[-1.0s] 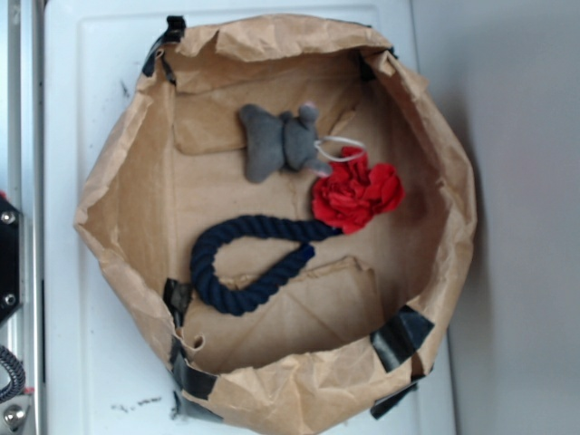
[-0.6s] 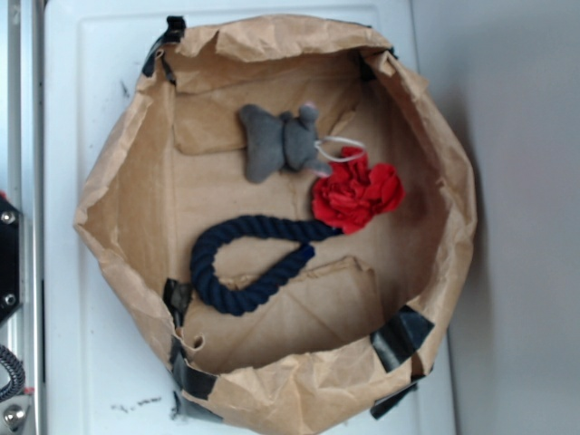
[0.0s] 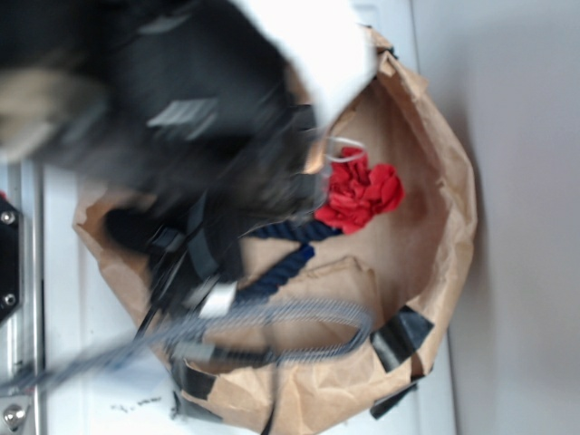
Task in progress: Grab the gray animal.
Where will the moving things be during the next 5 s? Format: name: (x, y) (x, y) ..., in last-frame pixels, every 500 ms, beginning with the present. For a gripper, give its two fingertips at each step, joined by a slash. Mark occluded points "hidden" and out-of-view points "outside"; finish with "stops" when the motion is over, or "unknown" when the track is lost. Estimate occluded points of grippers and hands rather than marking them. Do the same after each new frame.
gray plush animal: hidden hidden (280, 142) hidden hidden (227, 155) (240, 160) (250, 165) (235, 159) (242, 156) (246, 159)
brown paper bag: (279, 224) (279, 224) (279, 224) (279, 224) (280, 223) (281, 222) (292, 218) (293, 217) (283, 222) stops
black robot gripper: (207, 258)/(288, 172) (244, 238)/(323, 157) (302, 236)/(369, 171) (284, 227)/(344, 168) (259, 206)/(313, 142) (291, 155)/(324, 84) (333, 130)/(369, 60) (320, 141)/(364, 74) (269, 168)/(319, 105) (265, 180)/(318, 117) (260, 196)/(316, 134)

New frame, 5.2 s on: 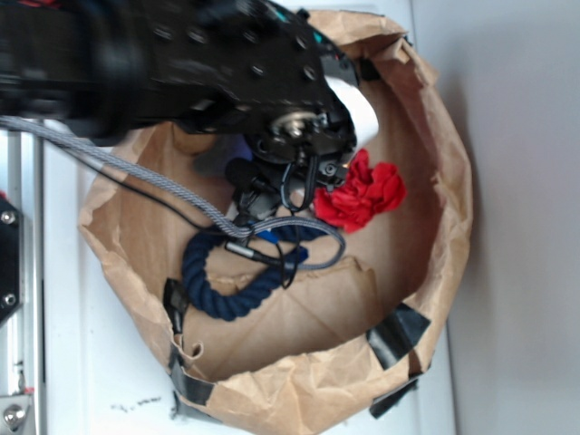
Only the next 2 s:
gray plush animal: (247, 161) (251, 163) (254, 164) (257, 170) (259, 176)
black robot gripper: (258, 203)/(315, 140) (262, 201)/(318, 142) (268, 194)/(314, 148) (277, 192)/(310, 159) (282, 196)/(311, 165)

